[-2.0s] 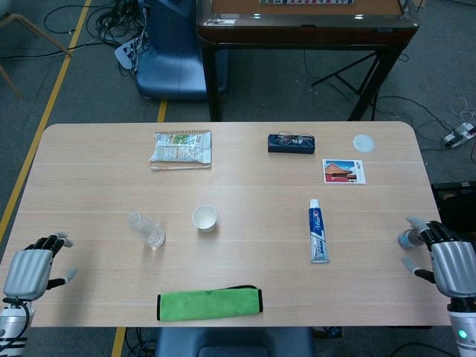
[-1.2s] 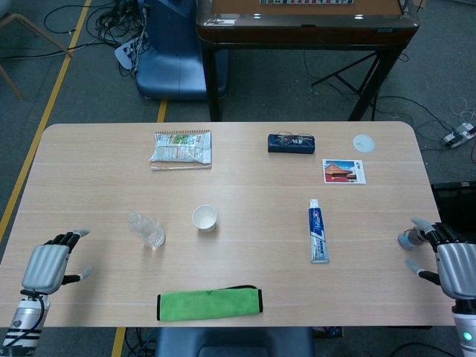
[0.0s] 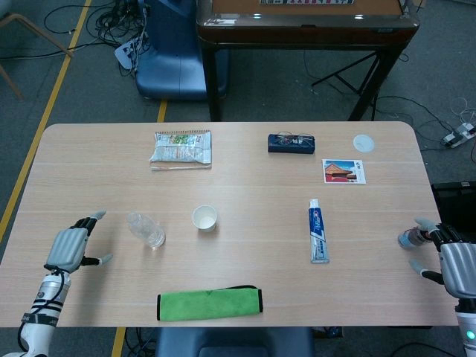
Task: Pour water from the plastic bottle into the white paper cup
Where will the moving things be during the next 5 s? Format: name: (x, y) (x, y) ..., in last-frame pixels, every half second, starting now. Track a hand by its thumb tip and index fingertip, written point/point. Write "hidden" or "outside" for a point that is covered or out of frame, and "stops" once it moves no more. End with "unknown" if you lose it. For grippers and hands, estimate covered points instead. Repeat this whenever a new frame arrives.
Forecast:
clear plastic bottle: (147, 230) (147, 230) (147, 230) (147, 230) (151, 230) (152, 231) (153, 231) (153, 231) (154, 231) (155, 231) (158, 226)
left robot hand: (112, 256)/(106, 212) (123, 251)/(117, 208) (135, 251)/(130, 209) (150, 247)/(144, 206) (157, 244)/(151, 205) (160, 243)/(154, 206) (162, 243)/(158, 211) (163, 241)/(161, 216) (165, 239)/(162, 218) (167, 238)/(163, 220) (172, 235)/(167, 214)

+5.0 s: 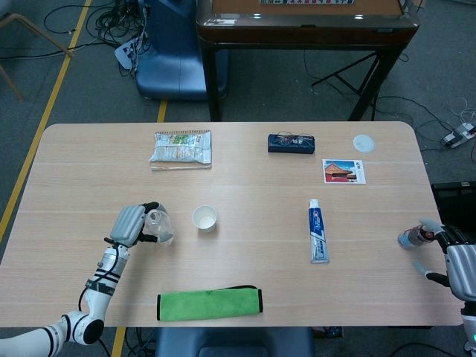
clear plastic bottle: (158, 226) (158, 216) (157, 208) (157, 205) (159, 204) (159, 203) (158, 202) (158, 199) stops
left robot hand: (172, 235)/(167, 214) (171, 228)/(170, 207) (169, 218)/(167, 201) (167, 215)/(167, 199) (165, 213)/(170, 199) (164, 212)/(170, 199) (164, 212)/(170, 199) (165, 210)/(172, 196) stops

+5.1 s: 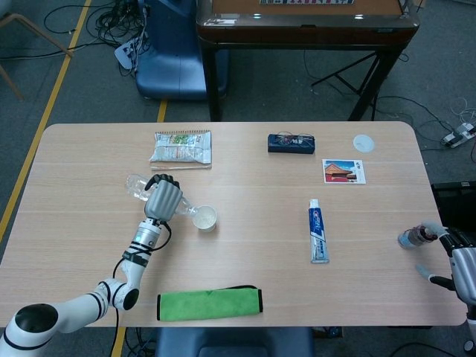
clear plastic bottle: (160, 197) (158, 198) (161, 203) (163, 205) (162, 204) (151, 203) (138, 205) (133, 210) (135, 212) stops
left robot hand: (167, 210)/(176, 196) (166, 210)/(174, 196) (169, 214)/(175, 197) (171, 215)/(171, 196) (173, 214)/(164, 193) (164, 208)/(152, 190) (153, 206)/(141, 191) (147, 212)/(136, 196) (148, 219)/(133, 193) (146, 225)/(124, 188) (130, 237)/(114, 195)
right robot hand: (416, 265)/(422, 222) (416, 265)/(422, 223) (414, 265)/(420, 223) (413, 265)/(419, 223) (412, 265)/(417, 223) (411, 265)/(416, 223) (409, 266)/(414, 223) (409, 266)/(414, 224) (409, 266)/(414, 224) stops

